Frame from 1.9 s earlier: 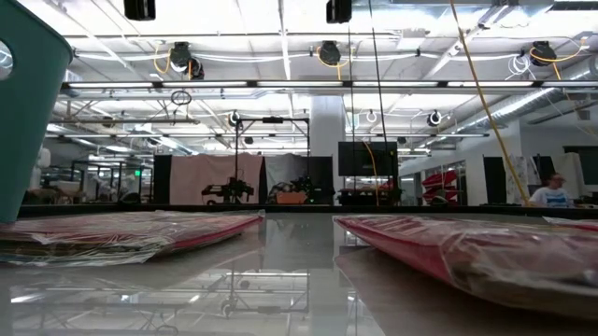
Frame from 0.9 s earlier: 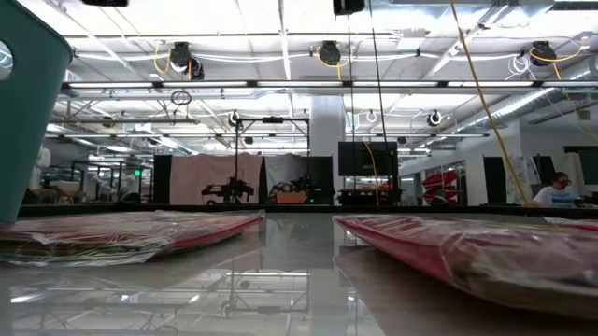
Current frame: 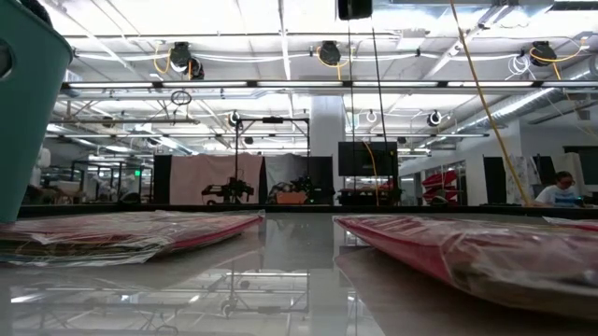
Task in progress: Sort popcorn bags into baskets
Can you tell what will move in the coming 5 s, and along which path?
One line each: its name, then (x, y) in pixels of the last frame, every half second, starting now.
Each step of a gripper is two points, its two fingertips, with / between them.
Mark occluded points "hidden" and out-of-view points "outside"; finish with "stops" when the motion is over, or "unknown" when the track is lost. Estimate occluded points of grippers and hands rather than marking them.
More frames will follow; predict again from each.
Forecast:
red popcorn bag: (126, 235) (126, 235) (126, 235) (126, 235) (126, 235) (126, 235) (126, 235) (126, 235) (126, 235) (101, 230) (175, 179)
robot's left gripper: outside outside outside outside outside outside (48, 13)/outside outside (170, 15)/outside (179, 29)/(187, 7) (157, 48)/(166, 22)
robot's right gripper: outside outside outside outside outside (294, 3)/(308, 31) (241, 74)/(257, 104) (245, 143)/(277, 187) (233, 200)/(264, 238) (220, 203)/(222, 206) (234, 116)/(234, 116)

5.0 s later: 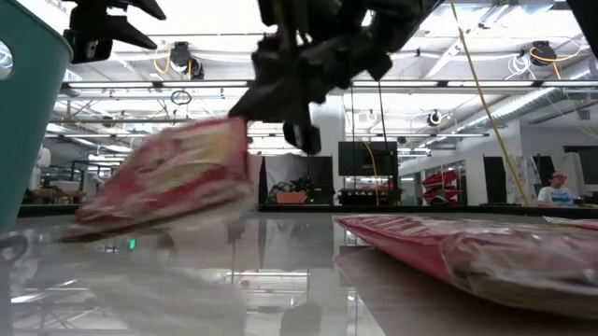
red popcorn bag: (175, 179) (204, 170) (227, 162) (234, 156) (239, 89) hidden hidden hidden hidden hidden hidden
robot's left gripper: (157, 48)/(166, 22) (163, 67)/(165, 26) (202, 105)/(198, 73) (196, 113)/(195, 109) (200, 63)/(199, 61) outside outside outside outside outside outside
robot's right gripper: (234, 116)/(234, 116) (251, 91)/(251, 91) (250, 89)/(250, 89) (251, 94)/(251, 94) (275, 65)/(280, 81) (308, 0)/(314, 28) outside outside outside outside outside

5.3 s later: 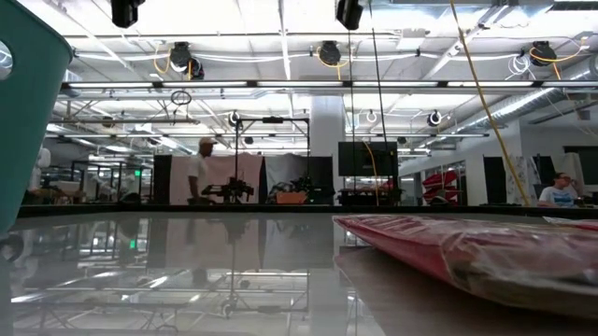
red popcorn bag: hidden hidden hidden hidden hidden hidden hidden (47, 2) (37, 5) (24, 8) hidden

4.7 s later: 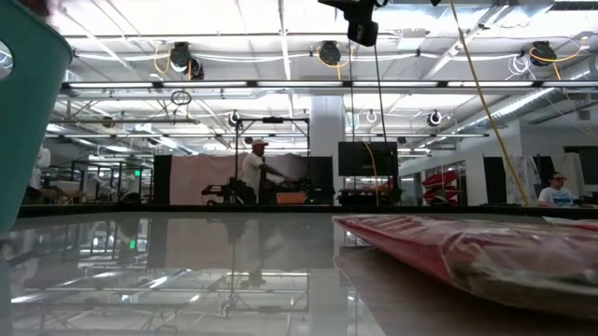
robot's left gripper: outside outside outside outside outside outside outside outside outside outside (163, 1)/outside
robot's right gripper: outside outside outside outside outside/(317, 1) outside/(323, 17) outside/(384, 29) (430, 54)/(441, 104) (460, 152)/(437, 195) (481, 194)/(430, 228) (482, 254)/(446, 261)

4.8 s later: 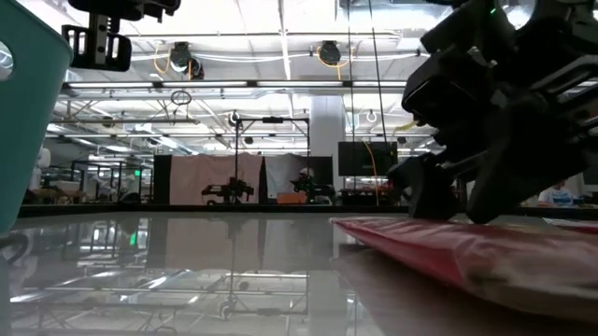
red popcorn bag: (494, 259) (463, 229) (432, 200) (376, 166) (373, 165) (349, 128) (310, 68) (289, 29) (277, 2) (290, 1) (304, 0)
robot's left gripper: outside outside outside (284, 73)/(291, 38) (329, 107)/(334, 78) (329, 93)/(330, 92) (307, 14)/(307, 13) outside outside outside outside
robot's right gripper: (487, 241)/(429, 253) (438, 237)/(436, 237) (368, 129)/(368, 129) (354, 86)/(354, 86) (353, 83)/(353, 83) (341, 82)/(341, 83) (338, 35)/(337, 51) (338, 12)/(334, 43) (331, 4)/(326, 37) outside/(299, 19) outside

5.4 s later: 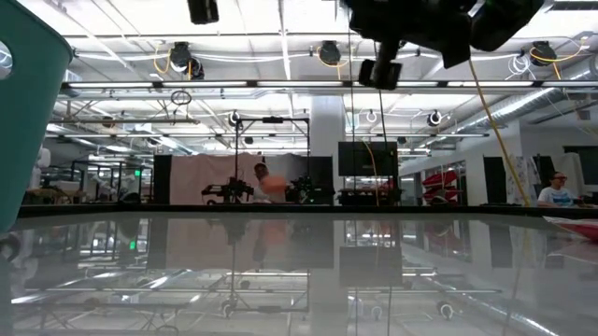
robot's left gripper: outside outside (247, 11)/outside (252, 2)/outside (278, 12)/outside outside outside outside outside outside outside
robot's right gripper: outside outside outside (369, 2)/(369, 2) outside outside outside outside outside/(378, 2) outside/(368, 14) outside/(364, 22)

